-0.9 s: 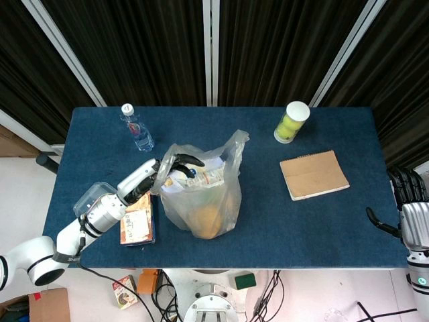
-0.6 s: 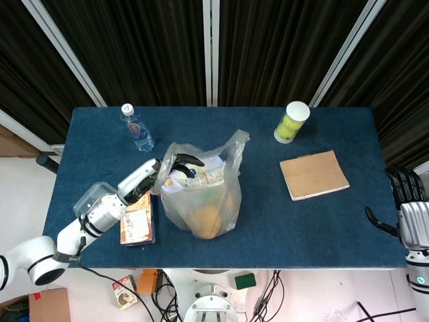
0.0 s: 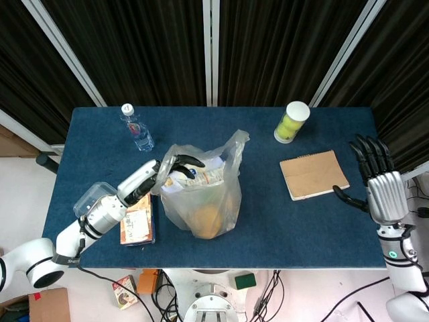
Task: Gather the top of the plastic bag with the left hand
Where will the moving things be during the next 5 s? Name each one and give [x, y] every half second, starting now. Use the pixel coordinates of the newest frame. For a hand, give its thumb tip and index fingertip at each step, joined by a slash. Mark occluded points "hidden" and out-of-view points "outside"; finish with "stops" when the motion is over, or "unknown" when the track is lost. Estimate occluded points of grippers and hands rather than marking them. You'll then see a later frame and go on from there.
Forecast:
left robot hand: [194, 178]/[204, 166] [192, 176]/[202, 164] [193, 177]/[203, 165] [193, 173]/[202, 159] [204, 177]/[214, 164] [212, 171]/[222, 157] [222, 171]/[231, 156] [232, 173]/[238, 155] [233, 166]/[241, 146] [236, 164]/[243, 142] [239, 160]/[246, 138]
right robot hand: [334, 187]/[351, 143] [268, 161]/[273, 109] [227, 145]/[223, 92] [206, 142]/[196, 85] [202, 144]/[188, 87] [198, 142]/[183, 86] [197, 140]/[181, 85] [195, 138]/[179, 81] [195, 138]/[178, 78] [197, 137]/[180, 77] [213, 139]/[196, 77]

